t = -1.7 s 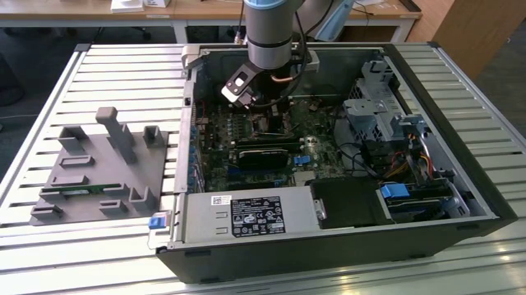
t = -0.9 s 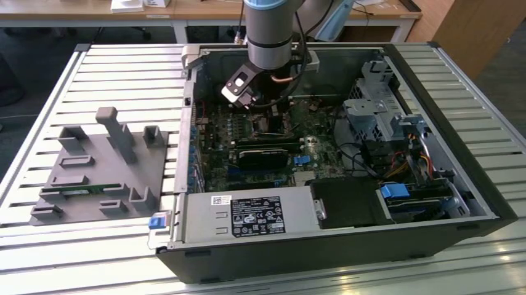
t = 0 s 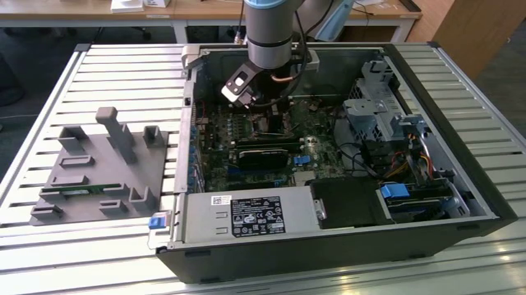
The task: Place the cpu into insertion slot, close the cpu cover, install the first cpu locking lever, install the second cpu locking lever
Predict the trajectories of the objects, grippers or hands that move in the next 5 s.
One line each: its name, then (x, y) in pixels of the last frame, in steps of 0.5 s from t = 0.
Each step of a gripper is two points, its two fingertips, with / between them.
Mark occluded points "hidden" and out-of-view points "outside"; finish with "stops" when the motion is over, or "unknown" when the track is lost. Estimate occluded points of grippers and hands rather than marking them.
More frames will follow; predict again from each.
gripper: (272, 137)/(269, 121) (273, 135)/(269, 118) (272, 132)/(270, 120) (272, 129)/(271, 123) (271, 126)/(271, 126) (271, 126)/(271, 126) (271, 125)/(271, 125) (271, 125)/(271, 124) (272, 123)/(271, 123) (272, 121)/(272, 120) (272, 116)/(272, 116)

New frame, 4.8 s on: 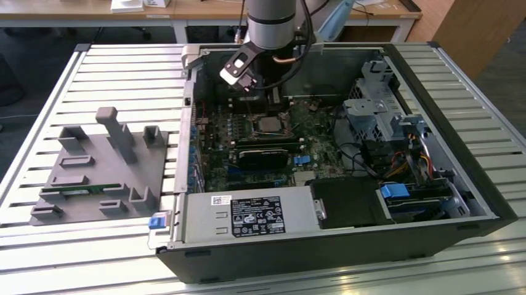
gripper: (272, 118)/(272, 118) (273, 112)/(273, 112) (273, 108)/(273, 108) (274, 111)/(274, 111) (280, 112)/(279, 112) (287, 112)/(287, 112) (290, 111)/(290, 111) (296, 111)/(296, 111) (303, 110)/(303, 110) (305, 110)/(305, 110) (308, 108)/(308, 108)

